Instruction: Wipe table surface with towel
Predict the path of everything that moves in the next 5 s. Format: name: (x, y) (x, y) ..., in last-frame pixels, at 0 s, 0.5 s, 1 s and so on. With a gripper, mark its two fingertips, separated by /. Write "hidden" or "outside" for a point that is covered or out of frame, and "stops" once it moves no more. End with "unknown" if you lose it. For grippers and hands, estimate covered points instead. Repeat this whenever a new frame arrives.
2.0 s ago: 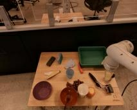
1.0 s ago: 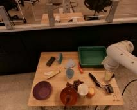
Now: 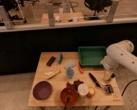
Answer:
light blue towel: (70, 64) (70, 64) (70, 64) (70, 64) (70, 64) (70, 64) (70, 64) (70, 64) (69, 64) (69, 65) (67, 64)
robot's right gripper: (104, 79)/(100, 63) (92, 75)/(86, 60) (80, 66)/(74, 53) (79, 65)/(73, 52) (75, 64)/(68, 52) (72, 65)/(66, 54) (71, 64)/(65, 54) (71, 67)/(66, 57) (72, 68)/(68, 59) (71, 66)/(69, 62) (69, 64)/(68, 62)

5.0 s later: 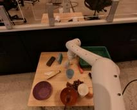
light blue towel: (67, 64) (66, 65) (64, 68) (66, 66) (68, 65) (64, 65) (60, 68) (62, 69) (65, 70) (66, 70) (62, 67)
robot's right gripper: (69, 64)/(68, 62) (68, 65)/(66, 63) (66, 68)/(65, 66) (68, 69)/(67, 67) (70, 66)/(69, 64) (66, 65)/(65, 63) (62, 68)/(60, 66) (63, 71)/(62, 69) (67, 70)/(66, 68) (68, 70)/(66, 68) (65, 66)/(63, 64)

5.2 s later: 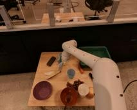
light blue towel: (61, 66) (58, 67) (58, 70) (60, 71) (63, 72) (65, 71) stops
robot's right gripper: (62, 65)/(61, 63) (60, 67)/(59, 65) (60, 69)/(58, 67) (62, 71)/(61, 69) (66, 71)/(64, 69) (67, 71)/(66, 69) stops

